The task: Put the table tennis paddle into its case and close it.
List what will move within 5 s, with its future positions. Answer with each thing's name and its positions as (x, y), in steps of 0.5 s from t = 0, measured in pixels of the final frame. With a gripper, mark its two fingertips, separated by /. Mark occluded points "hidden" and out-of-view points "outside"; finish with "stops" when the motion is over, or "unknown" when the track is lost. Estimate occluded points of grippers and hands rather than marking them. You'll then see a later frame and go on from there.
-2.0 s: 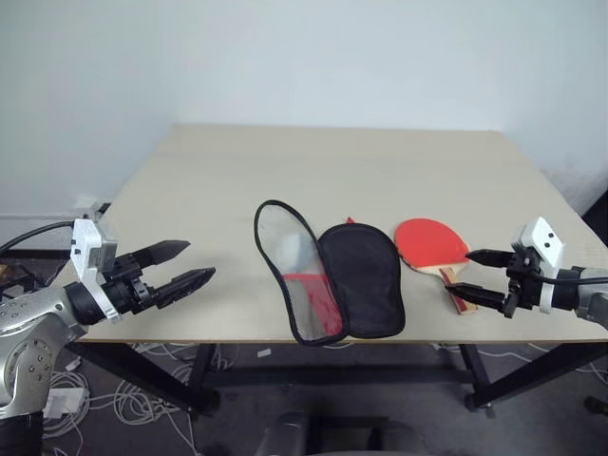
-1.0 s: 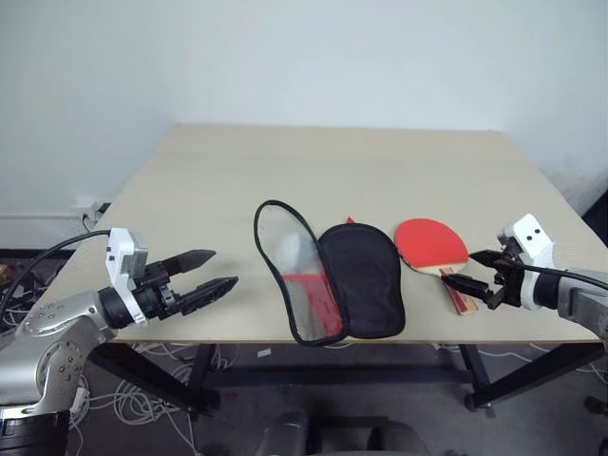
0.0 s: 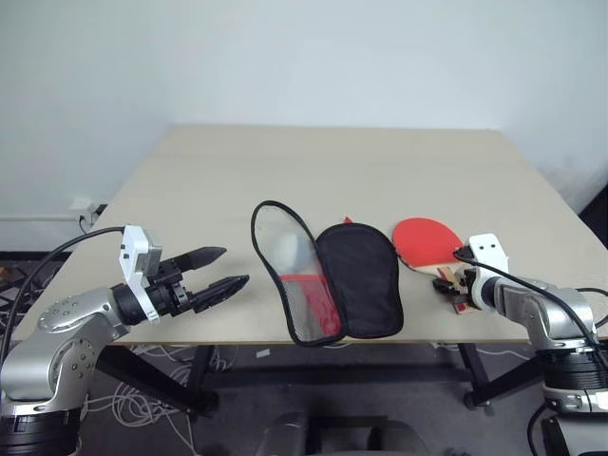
red table tennis paddle: (434, 255) (410, 249) (386, 244) (350, 261) (348, 259) (347, 257) (346, 259) (347, 260) (352, 260) (356, 261) (360, 261)
red and black paddle case: (329, 276) (325, 277) (322, 277) (321, 277) (319, 276) (317, 275) (316, 274) (318, 273) (326, 272) (342, 269) (358, 266)
blue and white plush keychain: (293, 253) (289, 254) (286, 254) (285, 254) (283, 253) (281, 252) (278, 252) (280, 252) (287, 251) (291, 250) (295, 249)
left gripper: (227, 249)/(250, 276) (226, 251)/(249, 278) (225, 254)/(248, 280) (225, 255)/(249, 281) (226, 256)/(249, 283) (226, 258)/(250, 284) (225, 259)/(248, 284) (226, 268)/(245, 285) (262, 291)/(267, 293) (300, 286)/(304, 289) (338, 282)/(341, 286)
right gripper: (456, 276)/(433, 282) (433, 272)/(414, 278) (409, 268)/(394, 274) (376, 283)/(361, 288) (372, 281)/(358, 287) (369, 280)/(355, 286) (378, 269)/(354, 280) (399, 234)/(372, 257) (407, 225)/(385, 252) (420, 226)/(406, 261) (432, 228)/(426, 269)

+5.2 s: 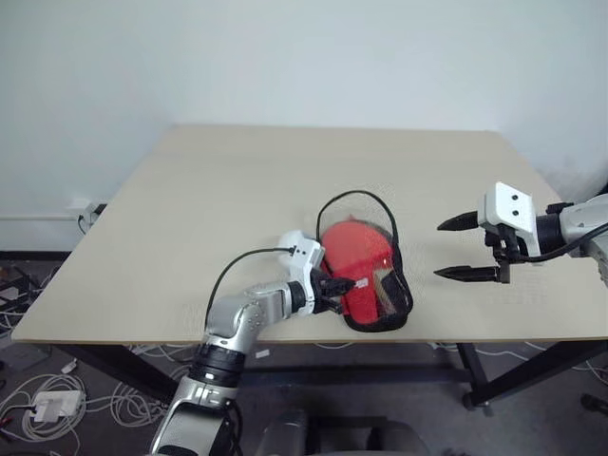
red table tennis paddle: (362, 261) (363, 261) (365, 261) (370, 262) (376, 262) (377, 263) (374, 263) (370, 267) (367, 274) (364, 281) (364, 282)
red and black paddle case: (364, 265) (366, 266) (368, 265) (373, 266) (379, 267) (380, 266) (378, 266) (374, 271) (370, 280) (366, 289) (365, 291)
blue and white plush keychain: (296, 249) (298, 248) (299, 248) (305, 248) (311, 247) (313, 247) (309, 248) (305, 249) (301, 250) stops
left gripper: (353, 280)/(355, 284) (351, 285)/(352, 289) (352, 296)/(354, 300) (362, 293)/(363, 296) (371, 289)/(372, 292) (363, 294)/(365, 297) (357, 297)/(359, 301) (353, 305)/(355, 309) (351, 319)/(352, 323) (349, 333)/(350, 337) (343, 332)/(344, 338)
right gripper: (437, 228)/(434, 273) (435, 232)/(431, 275) (431, 237)/(427, 279) (428, 237)/(423, 280) (425, 237)/(419, 280) (423, 237)/(416, 280) (420, 237)/(414, 280) (417, 239)/(411, 281) (413, 240)/(406, 283) (409, 242)/(402, 285) (409, 242)/(401, 285)

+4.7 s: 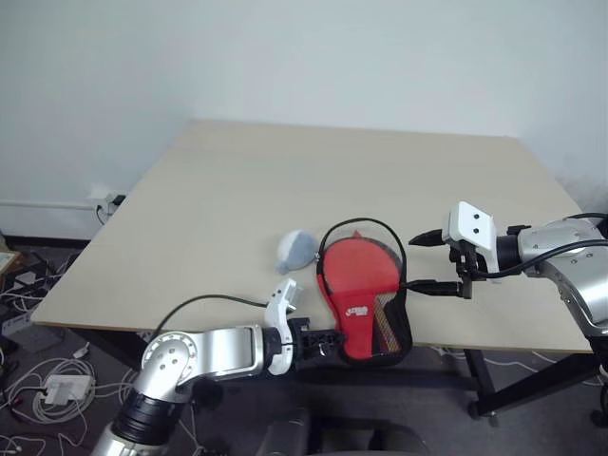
red table tennis paddle: (364, 282) (364, 282) (364, 282) (365, 283) (367, 290) (366, 303) (364, 305) (360, 305) (355, 305) stops
red and black paddle case: (365, 291) (365, 291) (365, 291) (366, 293) (368, 301) (367, 316) (365, 318) (362, 318) (356, 318) stops
left gripper: (345, 335)/(346, 340) (342, 331)/(343, 336) (356, 329)/(356, 335) (351, 332)/(351, 337) (352, 344)/(353, 349) (351, 360)/(351, 365) (359, 361)/(359, 366) (308, 292)/(330, 310) (263, 247)/(288, 265) (265, 245)/(290, 257) (275, 242)/(297, 255)
right gripper: (409, 242)/(401, 285) (409, 242)/(401, 285) (408, 242)/(400, 285) (407, 242)/(400, 285) (403, 245)/(397, 287) (403, 244)/(396, 286) (399, 242)/(392, 284) (378, 240)/(370, 280) (347, 252)/(341, 264) (331, 264)/(328, 268) (329, 273)/(327, 276)

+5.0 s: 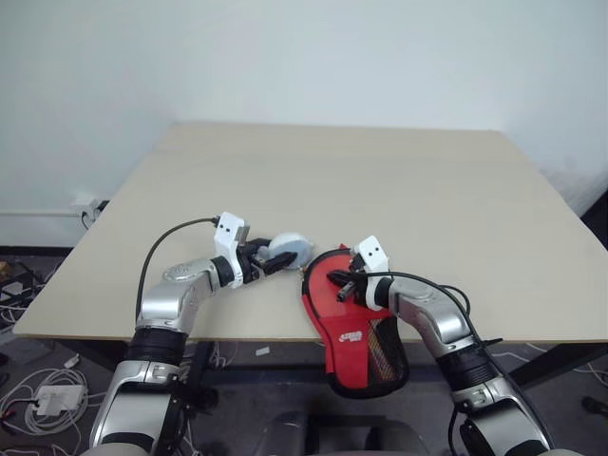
blue and white plush keychain: (289, 252) (289, 251) (292, 251) (295, 251) (297, 250) (302, 245) (307, 241) (312, 230) (319, 219) (339, 220) (356, 230)
left gripper: (275, 242)/(297, 255) (279, 246)/(300, 257) (288, 245)/(303, 253) (298, 244)/(306, 249) (305, 242)/(309, 245) (307, 237)/(311, 240) (310, 231)/(313, 234) (315, 221)/(319, 224) (323, 211)/(327, 214) (343, 212)/(347, 215) (361, 224)/(364, 229)

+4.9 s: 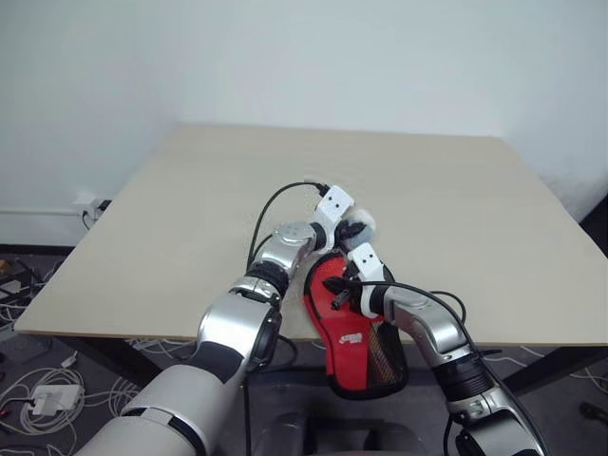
blue and white plush keychain: (356, 228) (355, 239) (356, 249) (358, 255) (358, 257) (359, 257) (362, 257) (367, 256) (363, 254) (359, 252) (360, 239)
left gripper: (362, 223)/(366, 226) (358, 226)/(358, 240) (345, 225)/(344, 252) (319, 226)/(321, 265) (312, 245)/(319, 281) (333, 268)/(337, 286) (352, 285)/(353, 289) stops
right gripper: (324, 280)/(322, 284) (322, 281)/(320, 285) (321, 281)/(319, 285) (326, 282)/(316, 294) (351, 280)/(329, 306) (365, 254)/(344, 280) (376, 235)/(355, 261) (371, 237)/(351, 263) (366, 237)/(348, 260) (359, 237)/(351, 247) (362, 227)/(358, 231)

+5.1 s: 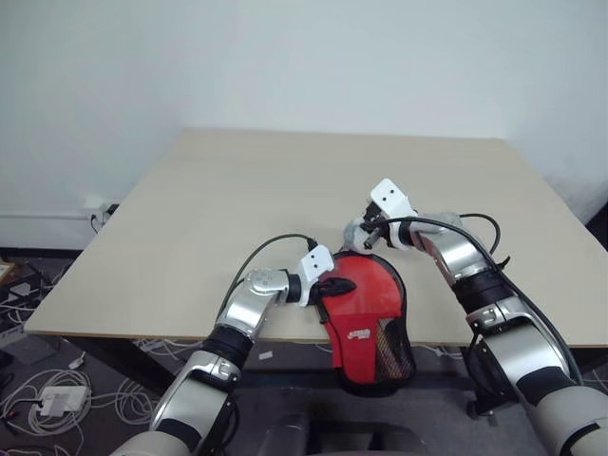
blue and white plush keychain: (361, 236) (383, 234) (405, 240) (431, 255) (449, 278) (454, 313) (460, 343) (462, 387) (463, 422) (445, 422) (416, 412)
right gripper: (363, 223)/(359, 227) (385, 219)/(382, 223) (411, 225)/(408, 229) (444, 239)/(442, 244) (461, 265)/(458, 273) (463, 305)/(463, 314) (471, 337)/(472, 349) (473, 390)/(476, 402) (474, 431)/(477, 445) (467, 393)/(475, 415) (458, 315)/(470, 349)

